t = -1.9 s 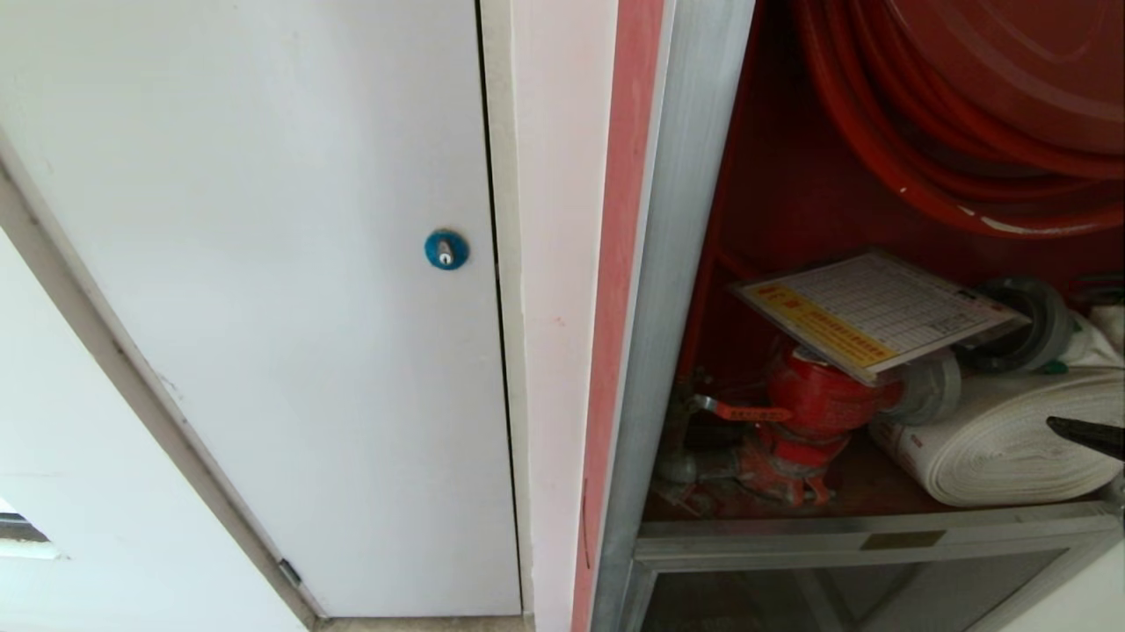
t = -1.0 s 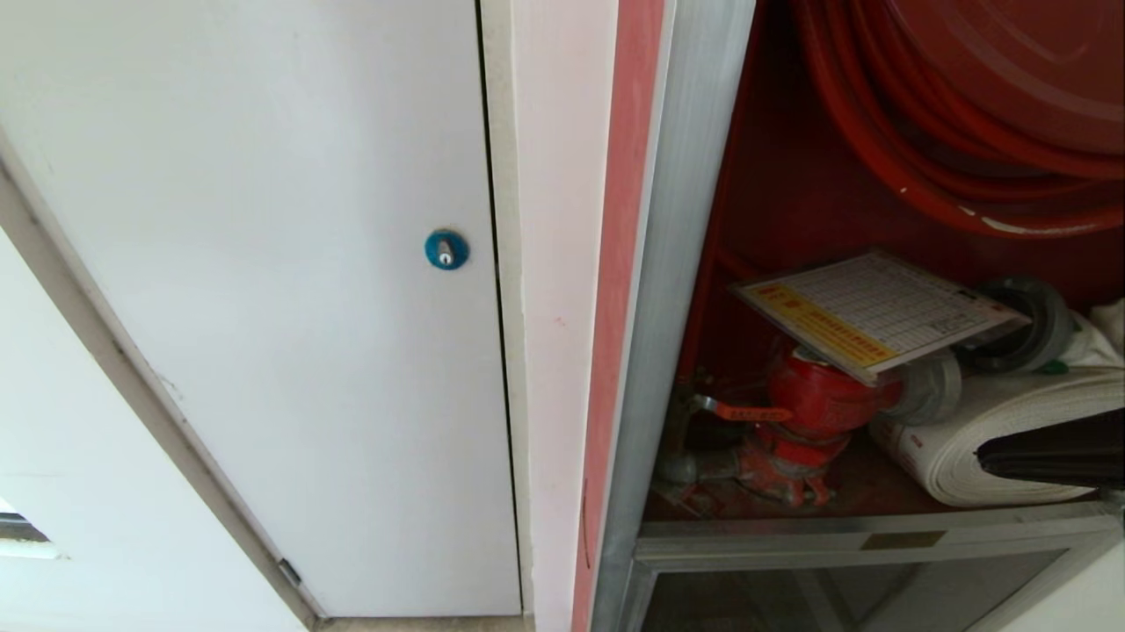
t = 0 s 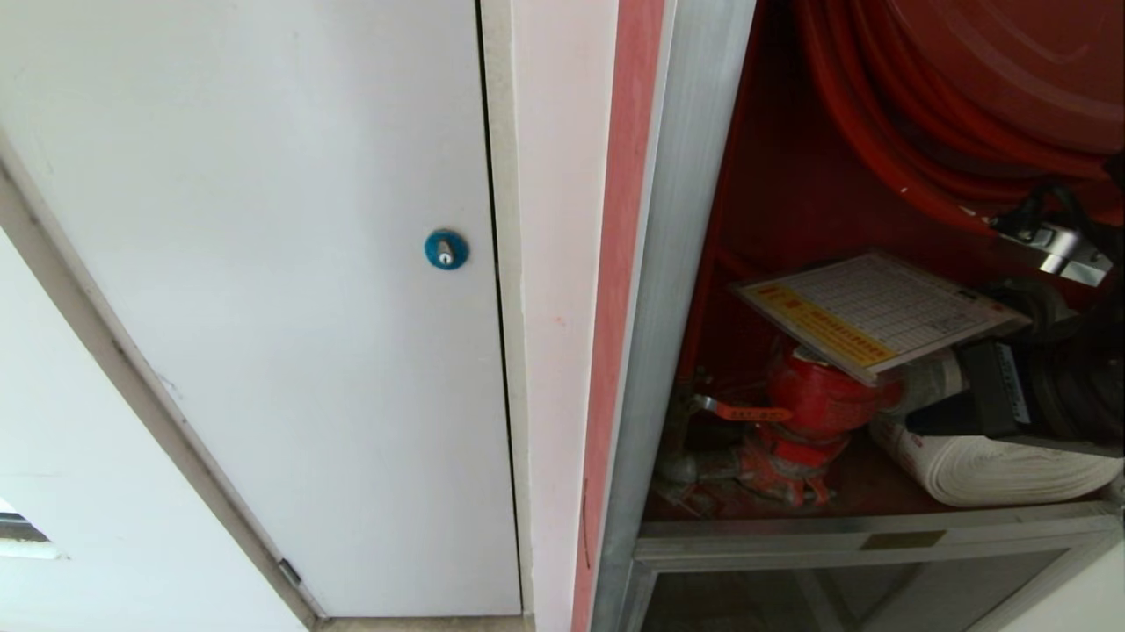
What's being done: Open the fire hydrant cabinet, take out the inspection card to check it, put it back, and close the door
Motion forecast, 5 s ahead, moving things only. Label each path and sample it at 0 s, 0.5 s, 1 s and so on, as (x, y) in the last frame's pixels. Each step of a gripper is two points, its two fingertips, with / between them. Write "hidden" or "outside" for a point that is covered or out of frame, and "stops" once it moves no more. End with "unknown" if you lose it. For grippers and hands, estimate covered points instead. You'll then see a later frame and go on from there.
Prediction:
robot's right gripper: (858, 392)/(860, 392) (827, 371)/(829, 371) (795, 357)/(797, 357) (786, 348)/(788, 348) (785, 346)/(787, 346) (794, 360)/(796, 360) (822, 369)/(824, 369) (933, 368)/(935, 369) (1097, 373)/(1100, 374) outside outside

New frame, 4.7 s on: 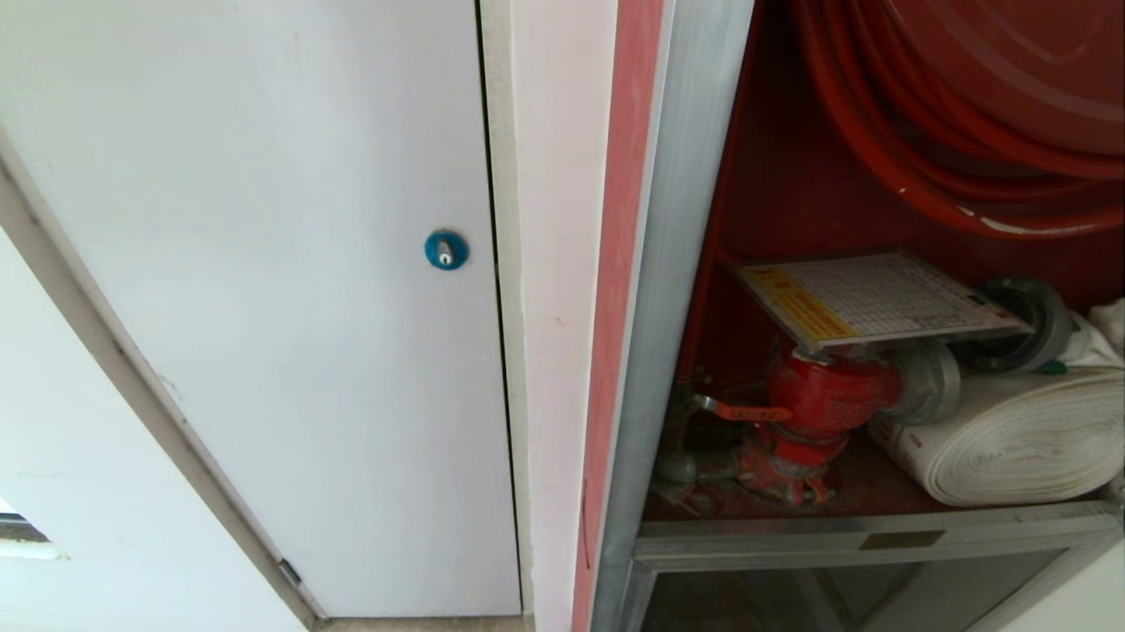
inspection card with yellow stripe: (877, 297) (877, 297) (877, 297) (877, 297) (877, 297) (877, 297) (863, 287) (822, 255) (780, 222) (759, 204) (756, 200)
metal-framed glass cabinet door: hidden hidden hidden hidden hidden hidden (1114, 488) (1103, 452) (1085, 397) (1075, 363) (1072, 356)
robot's right gripper: outside outside outside (1096, 612)/(1099, 611) (1068, 629)/(1071, 628) stops

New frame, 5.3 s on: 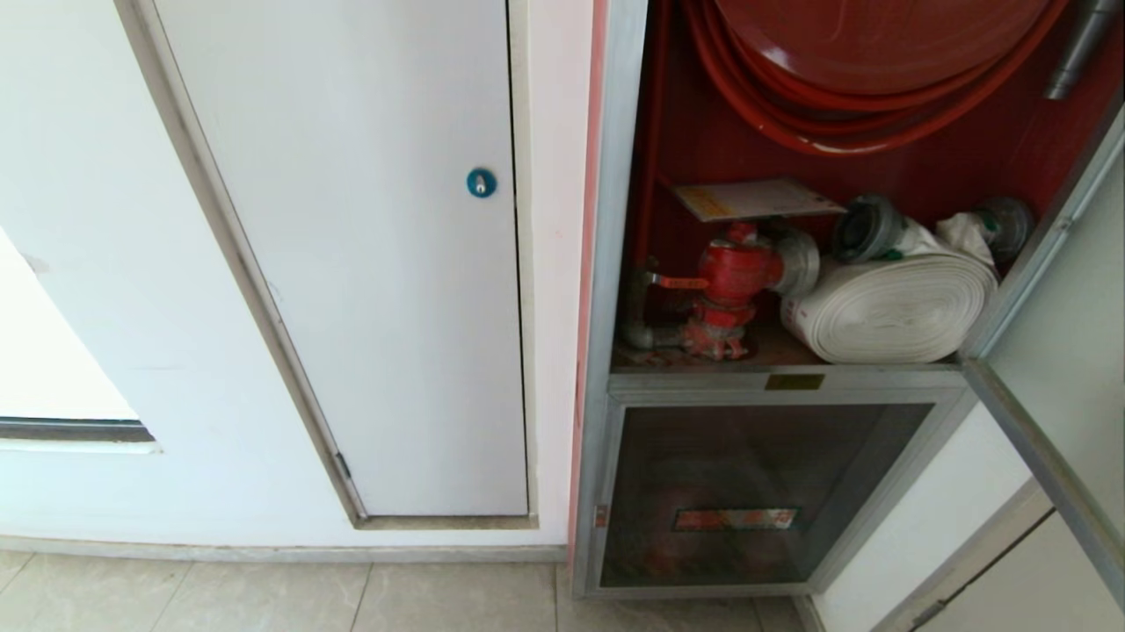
robot's right gripper: (1102, 619)/(1104, 618) (881, 401)/outside outside stops

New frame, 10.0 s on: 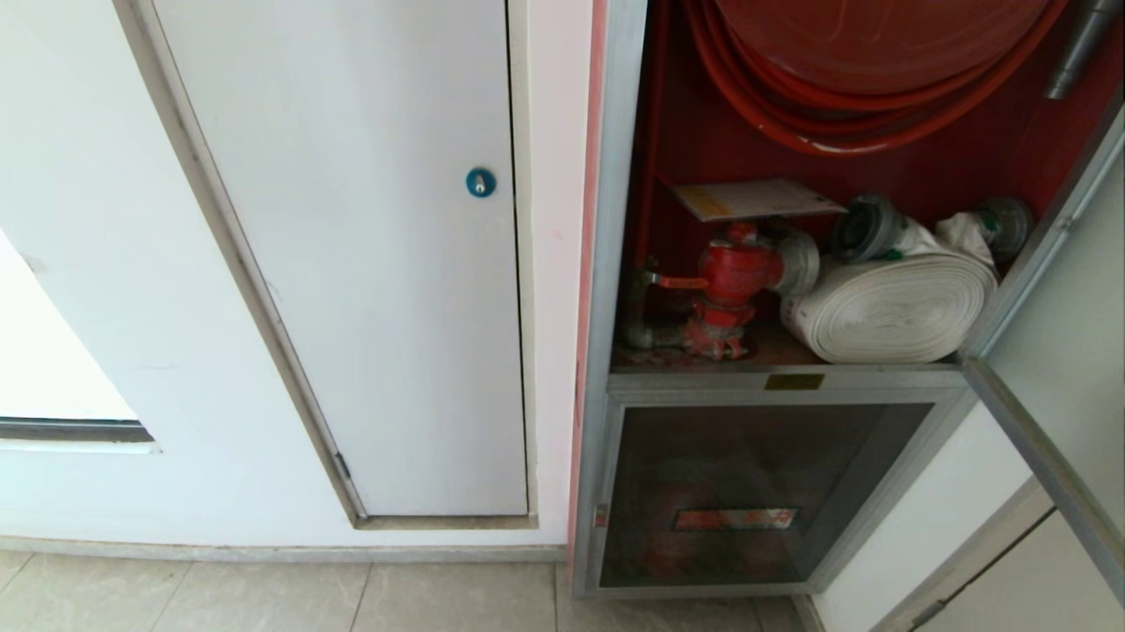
metal-framed glass cabinet door: (1072, 356) (1072, 356) (1072, 356) (1072, 356) (1069, 353) (1067, 351) (1065, 372) (1064, 394) (1061, 409) (1058, 416) (1055, 421)

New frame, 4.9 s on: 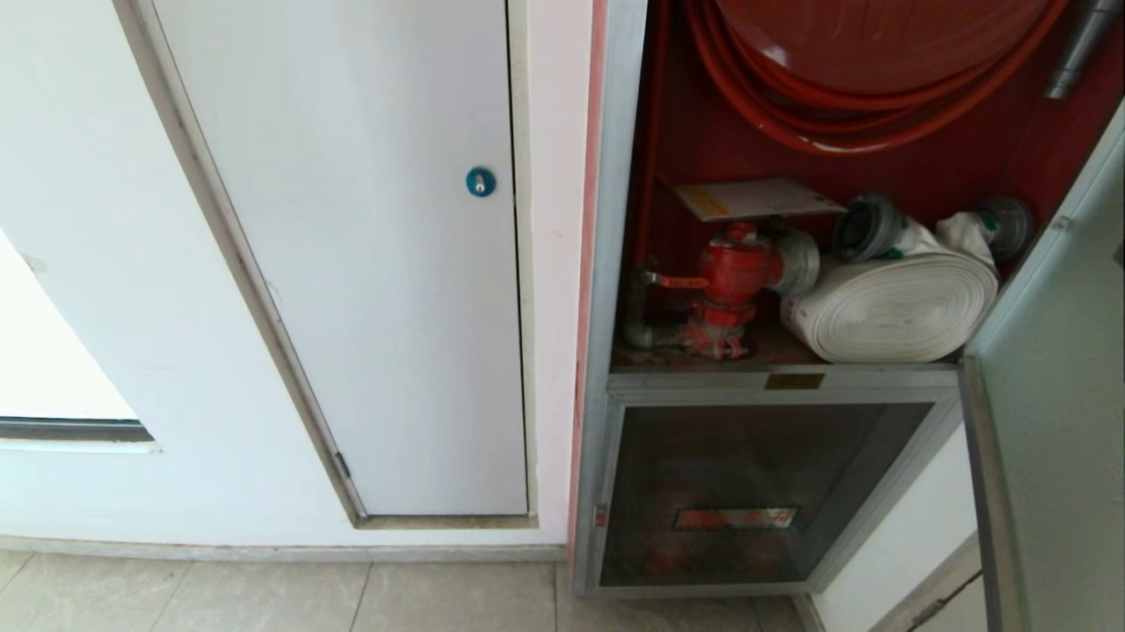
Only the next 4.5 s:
metal-framed glass cabinet door: (1056, 420) (1048, 426) (1042, 423) (1022, 379) (1001, 334) (966, 281) (888, 218) (852, 195) (835, 184) (828, 180)
robot's right gripper: outside outside outside outside (1099, 241)/(1099, 242) (970, 194)/(971, 195) (877, 174)/(878, 174) (803, 164)/(805, 165) (767, 169)/(768, 169) (757, 181)/(759, 181)

